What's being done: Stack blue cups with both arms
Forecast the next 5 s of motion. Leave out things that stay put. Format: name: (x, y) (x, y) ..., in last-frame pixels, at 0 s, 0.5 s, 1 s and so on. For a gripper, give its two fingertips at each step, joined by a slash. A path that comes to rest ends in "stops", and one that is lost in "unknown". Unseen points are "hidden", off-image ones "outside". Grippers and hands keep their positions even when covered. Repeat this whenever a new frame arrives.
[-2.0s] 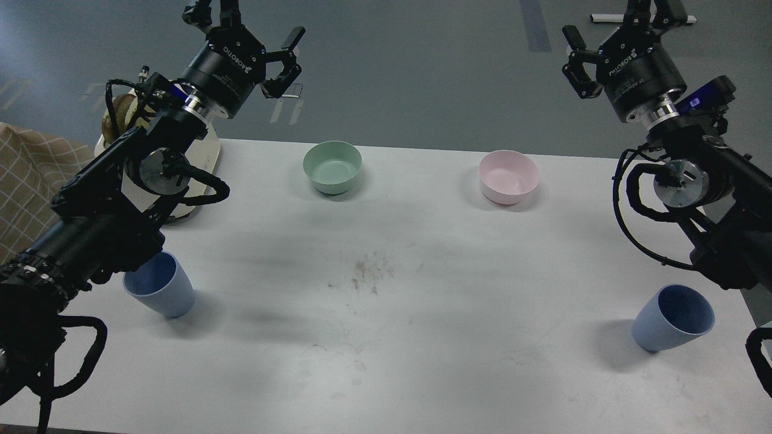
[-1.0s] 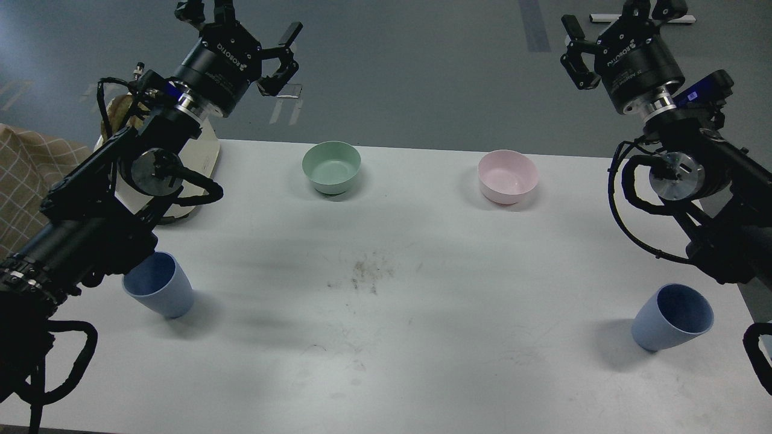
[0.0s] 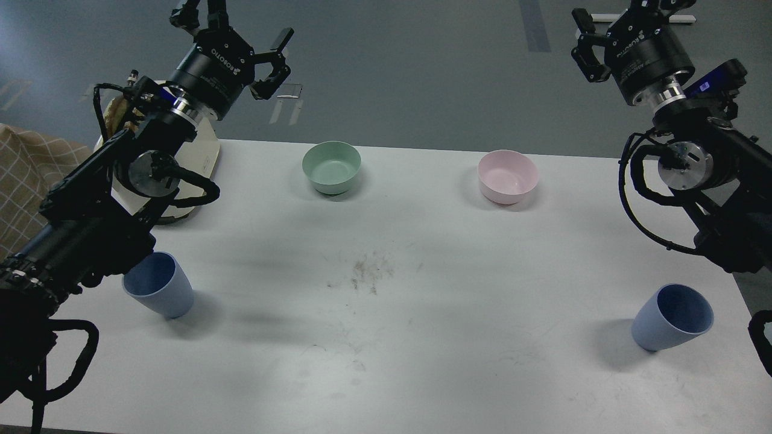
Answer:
blue cup: (158, 285) (158, 285) (158, 285) (158, 285) (158, 285) (158, 285) (158, 285) (158, 285) (179, 275) (245, 244) (311, 214)
robot's left gripper: outside/(291, 26) outside/(280, 26) outside/(289, 33) outside/(277, 34) outside/(265, 19) (196, 153)/(162, 144) (127, 268)/(86, 258) (140, 273)/(102, 268) (140, 279)/(140, 279) (150, 258)/(150, 258) (265, 186)/(265, 186)
robot's right gripper: outside/(582, 6) outside/(587, 7) outside/(570, 27) outside/(594, 32) outside/(585, 33) outside/(575, 42) outside/(565, 53) outside/(566, 54) (606, 6)/(565, 60) (604, 10)/(564, 63) outside

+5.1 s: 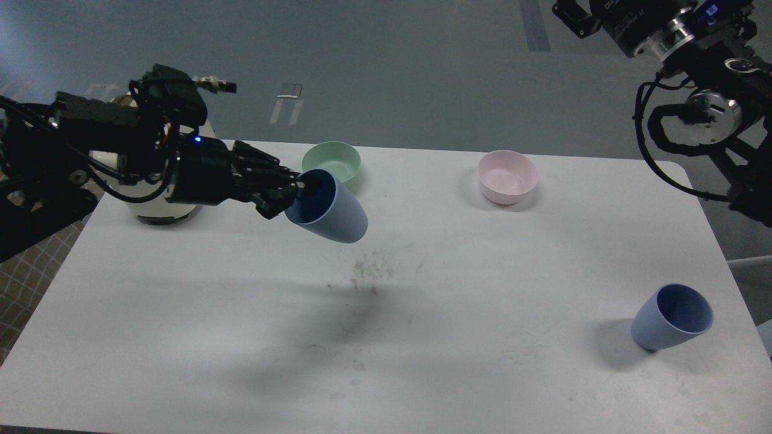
blue cup: (327, 206) (406, 239) (417, 277) (418, 286) (425, 291) stops
blue cup: (672, 317) (672, 317) (672, 317) (672, 317) (672, 317) (672, 317) (672, 317) (672, 317) (672, 317) (672, 315) (672, 298)
robot's left gripper: (313, 188)/(313, 188) (423, 221)/(423, 221) (415, 262)/(415, 262) (418, 276)/(413, 261) (429, 257)/(410, 214) (402, 26)/(373, 50) outside/(301, 1) outside/(328, 26) outside/(333, 41) stops
robot's right gripper: outside outside outside outside outside outside/(587, 32) (685, 190)/(720, 199) (752, 308)/outside (707, 308)/(742, 305) (689, 309)/(689, 309) (694, 295)/(694, 295)

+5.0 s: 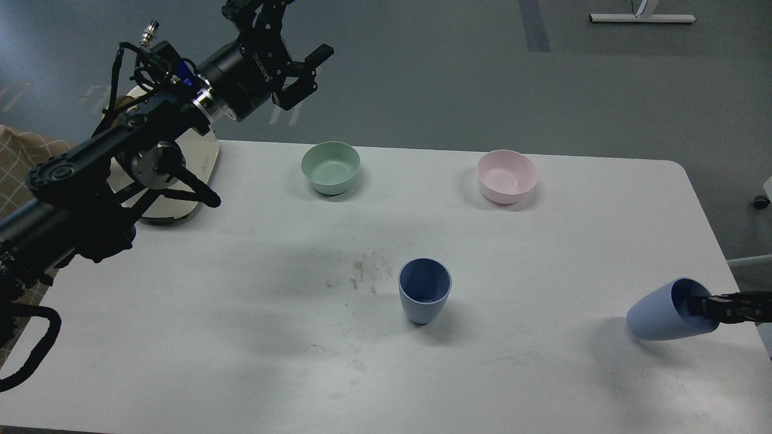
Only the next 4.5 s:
blue cup: (672, 310) (626, 204) (539, 174) (490, 210) (441, 247) (433, 261) (430, 273) stops
robot's left gripper: outside/(333, 45) outside/(336, 47) outside/(335, 46) outside/(334, 45) outside/(329, 42) outside/(329, 41) outside/(327, 40) outside/(298, 40) (272, 17)/(295, 70) (288, 86)/(313, 132)
robot's right gripper: (692, 302)/(692, 302) (662, 180)/(662, 180) (522, 168)/(522, 168) (450, 216)/(450, 216) (439, 233)/(439, 233) (432, 246)/(448, 228) (426, 229)/(458, 196) (503, 46)/(546, 40) outside/(573, 34) (588, 52)/(551, 98)

